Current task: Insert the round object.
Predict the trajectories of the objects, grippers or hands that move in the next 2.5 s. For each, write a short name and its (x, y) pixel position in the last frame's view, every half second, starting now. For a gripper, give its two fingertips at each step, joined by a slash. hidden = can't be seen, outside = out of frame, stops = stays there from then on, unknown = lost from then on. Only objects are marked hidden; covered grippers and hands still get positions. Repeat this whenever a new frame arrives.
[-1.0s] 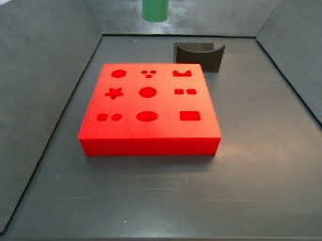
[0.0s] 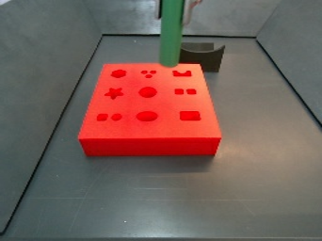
green cylinder: (172, 27) (157, 46) (149, 59) (149, 62) (148, 67) (147, 74)
robot gripper: (159, 18)/(185, 25) (145, 38)/(168, 44) (138, 51)/(159, 57) (139, 54)/(159, 61) (138, 59)/(158, 66) (137, 66)/(156, 74)

